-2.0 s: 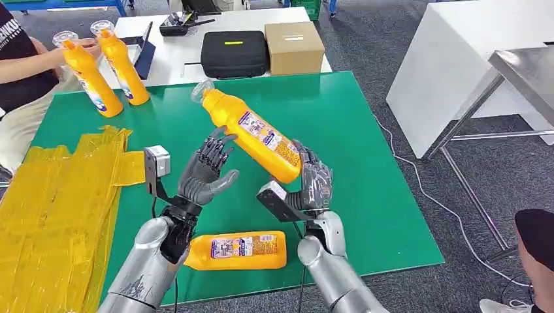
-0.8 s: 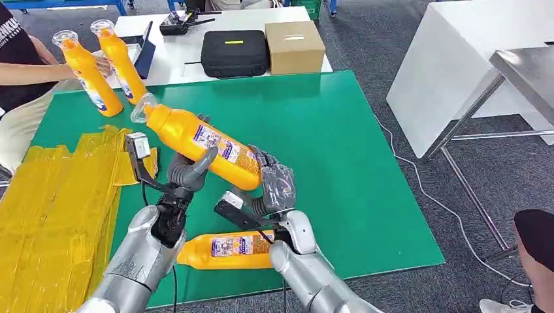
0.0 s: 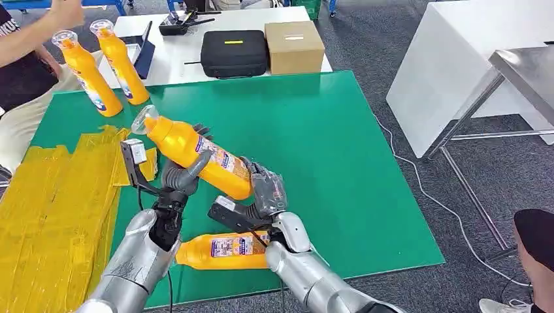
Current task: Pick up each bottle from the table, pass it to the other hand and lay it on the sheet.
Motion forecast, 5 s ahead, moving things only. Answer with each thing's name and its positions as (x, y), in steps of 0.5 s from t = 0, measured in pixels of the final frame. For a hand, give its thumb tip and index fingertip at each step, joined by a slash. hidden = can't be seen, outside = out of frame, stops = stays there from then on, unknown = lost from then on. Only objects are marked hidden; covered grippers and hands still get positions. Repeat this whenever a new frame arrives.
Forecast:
orange detergent bottle: (197, 156) (170, 134) (143, 112) (100, 107) (77, 131) (83, 151) (87, 165) (90, 179) (93, 188) (98, 194) (98, 193)
left robot hand: (209, 152)/(206, 129) (180, 141)/(173, 110) (150, 130)/(139, 92) (126, 130)/(113, 80) (107, 148)/(96, 106) (104, 168)/(102, 130) (106, 184)/(107, 144) (109, 201)/(112, 159) (115, 205)/(124, 162) (129, 170)/(130, 129) (139, 148)/(139, 105)
right robot hand: (227, 194)/(241, 158) (234, 195)/(253, 153) (241, 197)/(265, 147) (250, 197)/(276, 142) (252, 197)/(280, 142) (256, 196)/(283, 141) (257, 195)/(285, 141) (258, 195)/(286, 140) (261, 195)/(289, 140) (266, 197)/(295, 144) (252, 214)/(275, 158)
human hand on the left: (76, 2)/(84, 10) outside outside outside outside outside outside outside outside (29, 68)/(47, 80) (50, 132)/(50, 157)

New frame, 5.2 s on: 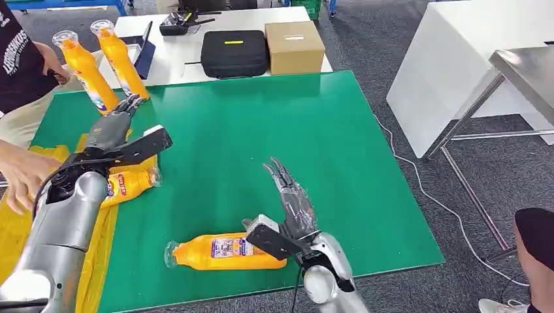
orange detergent bottle: (98, 192) (93, 184) (72, 149) (43, 97) (50, 90) (57, 83) (58, 80) (56, 77) (55, 76) stops
orange detergent bottle: (229, 252) (229, 252) (231, 246) (238, 235) (241, 231) (245, 226) (251, 208) (258, 181) (267, 156) (269, 144) (261, 142)
left robot hand: (143, 141)/(144, 98) (145, 147)/(146, 105) (149, 147)/(146, 110) (148, 135)/(141, 107) (149, 135)/(143, 108) (150, 136)/(145, 109) (155, 139)/(150, 112) (159, 144)/(156, 116) (158, 157)/(173, 118) (194, 158)/(203, 124) (235, 192)/(230, 137)
right robot hand: (245, 222)/(264, 164) (229, 247)/(228, 191) (230, 260)/(223, 207) (238, 261)/(234, 214) (241, 254)/(239, 212) (243, 248)/(244, 210) (251, 231)/(257, 193) (261, 207)/(273, 170) (269, 183)/(287, 144) (270, 175)/(291, 137) (261, 171)/(282, 133)
human hand on the left: (61, 164)/(52, 195) (64, 169)/(53, 201) (60, 145)/(60, 167) (59, 118)/(78, 130) (63, 110)/(79, 122) (67, 103)/(79, 115) (66, 99)/(79, 112) (63, 96)/(78, 109) (62, 95)/(78, 108) (55, 89)/(81, 105) (54, 88)/(80, 106)
human hand on the right: outside outside outside (211, 2)/(214, 9) (212, 6)/(217, 14) (212, 10)/(220, 20) (207, 11)/(215, 19) (198, 10)/(203, 15) (201, 22)/(206, 28) (203, 19)/(208, 27) (203, 17)/(206, 24)

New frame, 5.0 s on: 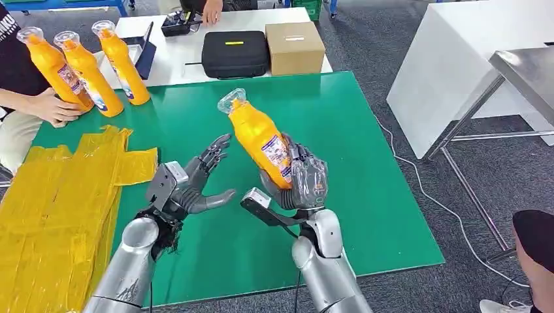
orange detergent bottle: (261, 142) (241, 144) (217, 159) (220, 160) (217, 170) (218, 174) (219, 173) (218, 165) (217, 158) (215, 157) (208, 159)
left robot hand: (235, 192)/(230, 137) (232, 178)/(223, 130) (220, 160)/(214, 122) (222, 159)/(217, 125) (218, 152)/(212, 122) (219, 155)/(212, 121) (223, 157)/(217, 121) (226, 159)/(221, 123) (230, 161)/(226, 124) (229, 161)/(223, 129) (220, 159)/(211, 130)
right robot hand: (261, 171)/(282, 133) (243, 175)/(264, 136) (223, 188)/(238, 148) (225, 188)/(240, 150) (221, 201)/(234, 163) (220, 207)/(234, 168) (220, 204)/(235, 165) (220, 197)/(235, 157) (220, 189)/(235, 149) (218, 188)/(233, 148) (215, 194)/(232, 144)
human hand on the right: (203, 17)/(206, 24) (204, 13)/(207, 21) (205, 14)/(209, 20) (210, 12)/(215, 21) (212, 13)/(218, 20) (209, 12)/(215, 21) (206, 13)/(214, 23) (207, 13)/(214, 23) (208, 12)/(215, 24) (216, 7)/(220, 18) outside

